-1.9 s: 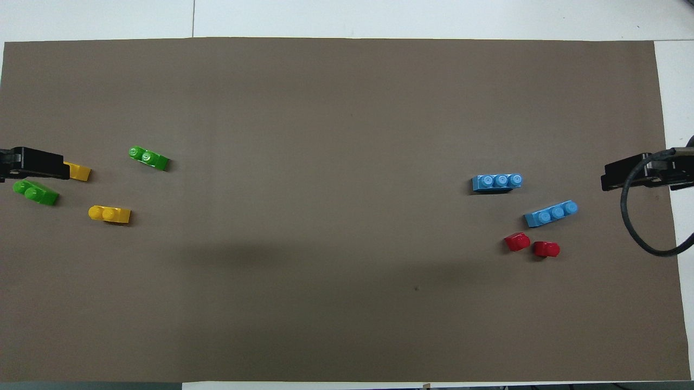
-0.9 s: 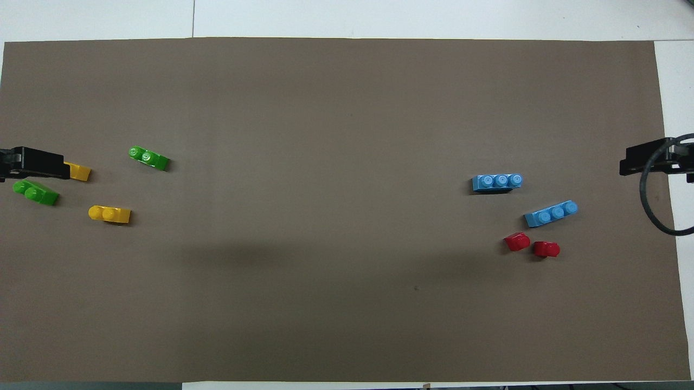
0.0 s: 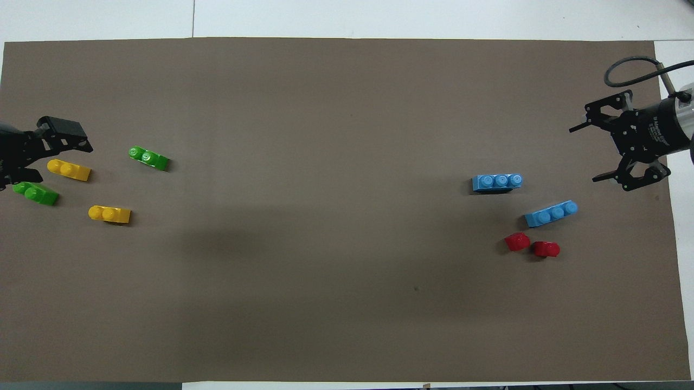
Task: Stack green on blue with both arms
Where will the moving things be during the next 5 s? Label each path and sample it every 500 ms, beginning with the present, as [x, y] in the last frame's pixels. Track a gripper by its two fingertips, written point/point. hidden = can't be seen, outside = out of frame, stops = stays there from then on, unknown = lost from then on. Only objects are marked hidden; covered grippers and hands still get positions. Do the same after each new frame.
green toy brick: [150, 158] [150, 158] [150, 158] [150, 158] [150, 158] [150, 158] [149, 156] [145, 154] [137, 153] [169, 161] [202, 171]
blue toy brick: [497, 183] [497, 183] [497, 183] [497, 183] [497, 183] [497, 183] [497, 184] [493, 174] [478, 148] [367, 158] [316, 198]
robot's left gripper: [84, 145]/[37, 174] [111, 124]/[81, 160] [115, 118]/[97, 156] [129, 124]/[116, 161] [140, 130]/[128, 166] [143, 133]/[132, 166] [142, 144]/[138, 157] [140, 143]/[136, 156] [129, 142]/[125, 158] [161, 150]/[158, 168] [192, 159]/[189, 177]
robot's right gripper: [595, 176]/[573, 131] [555, 176]/[543, 133] [543, 183]/[535, 141] [538, 188]/[531, 148] [527, 190]/[521, 151] [523, 196]/[516, 158] [513, 194]/[509, 167] [510, 186]/[507, 173] [493, 153]/[490, 137] [381, 166]/[381, 149] [332, 207]/[333, 192]

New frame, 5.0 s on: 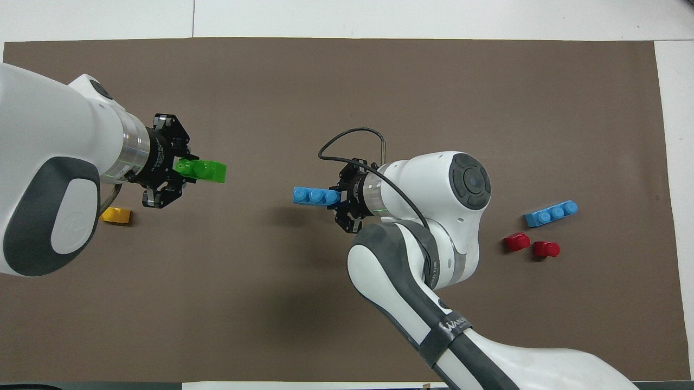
green toy brick: [201, 170] [227, 180] [264, 194] [287, 201] [304, 210] [309, 217] [313, 218] stops
blue toy brick: [317, 197] [314, 209] [316, 217] [319, 218] stops
robot's left gripper: [191, 159]/[189, 177] [218, 168]/[216, 186] [253, 183]/[251, 200] [276, 193]/[276, 209] [294, 203]/[295, 218] [299, 210]/[301, 225] [303, 210]/[303, 224] [301, 204]/[302, 227] [273, 171]/[269, 212] [200, 134]/[186, 176] [142, 119]/[110, 152]
robot's right gripper: [332, 206]/[333, 190] [328, 217]/[329, 202] [331, 222]/[330, 208] [335, 225]/[334, 211] [336, 224]/[335, 210] [336, 224]/[335, 210] [336, 224]/[335, 210] [336, 225]/[335, 209] [358, 226]/[358, 188] [422, 209]/[415, 170] [503, 208]/[479, 171]

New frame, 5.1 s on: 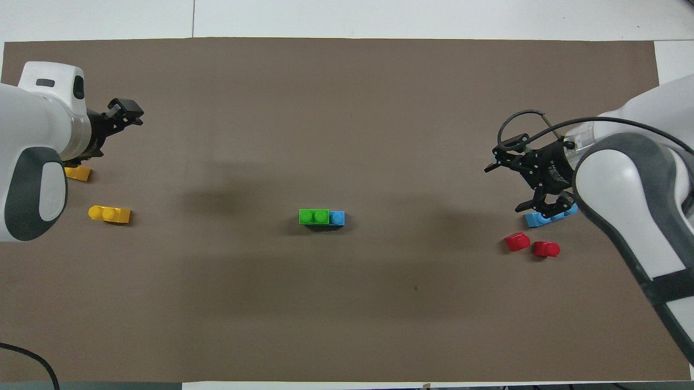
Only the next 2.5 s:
robot's left gripper: [133, 120]/[97, 148] [108, 129]/[57, 140] [79, 158]/[19, 164] [78, 161]/[18, 166] [77, 151]/[18, 157] [75, 150]/[17, 156]
robot's right gripper: [518, 206]/[489, 170] [604, 186]/[553, 164] [656, 164]/[595, 161] [654, 159]/[593, 157] [652, 164]/[591, 162] [655, 170]/[593, 170]

